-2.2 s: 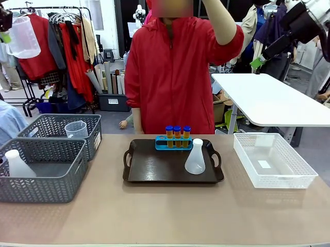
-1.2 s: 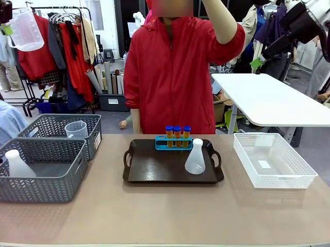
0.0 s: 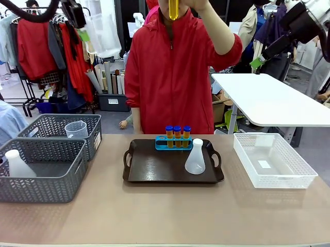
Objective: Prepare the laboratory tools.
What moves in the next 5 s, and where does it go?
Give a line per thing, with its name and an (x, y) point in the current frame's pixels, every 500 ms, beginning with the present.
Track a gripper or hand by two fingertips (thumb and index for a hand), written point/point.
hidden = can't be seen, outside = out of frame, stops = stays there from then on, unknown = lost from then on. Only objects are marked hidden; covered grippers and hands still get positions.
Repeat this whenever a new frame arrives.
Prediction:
clear plastic measuring jug: (104, 36) (109, 45) (115, 54) (114, 59) (110, 61) (106, 63) (111, 66) (128, 76) (147, 90) (157, 106) (159, 111)
blue-capped test tube with orange liquid: (174, 5) (167, 38) (160, 71) (158, 96) (160, 117) (162, 137) stops
hand on the left: (143, 140)/(140, 147) (143, 140)/(140, 146) (143, 139)/(140, 146) (143, 139)/(140, 146) (141, 139)/(138, 145) (140, 138)/(137, 145) (135, 138)/(132, 145) (135, 136)/(132, 143) (137, 134)/(134, 141) outside outside
hand on the right: outside outside (160, 77)/(156, 73) (161, 88)/(157, 84) (164, 106)/(158, 104) (166, 124)/(158, 124) (185, 121)/(187, 124) (196, 126)/(201, 129) (199, 132)/(203, 135) outside outside
robot's left gripper: (89, 41)/(88, 40) (111, 54)/(110, 54) (109, 62)/(109, 61) (89, 65)/(89, 64) (89, 66)/(89, 65) (89, 66)/(89, 65) (92, 68)/(92, 67) (112, 75)/(112, 74) (136, 94)/(136, 92) (144, 109)/(144, 107) (145, 112)/(146, 110)

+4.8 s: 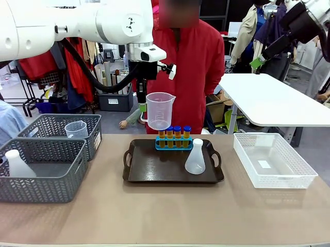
clear plastic measuring jug: (159, 111) (160, 113) (164, 124) (167, 135) (166, 144) (162, 149) (159, 151) stops
robot's left gripper: (145, 112)/(146, 111) (145, 112)/(146, 111) (151, 127)/(151, 125) (156, 137)/(156, 136) (155, 147)/(155, 145) (150, 152)/(149, 150) (148, 154)/(148, 152) (148, 155)/(146, 147) (146, 152)/(143, 141) (143, 147)/(139, 137) (144, 149)/(141, 138)

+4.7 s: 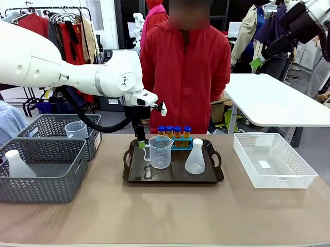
robot's left gripper: (144, 149)/(141, 138) (144, 148)/(141, 138) (130, 146)/(126, 135) (114, 129)/(109, 119) (107, 104)/(104, 94) (110, 79)/(109, 69) (111, 69)/(109, 60) stops

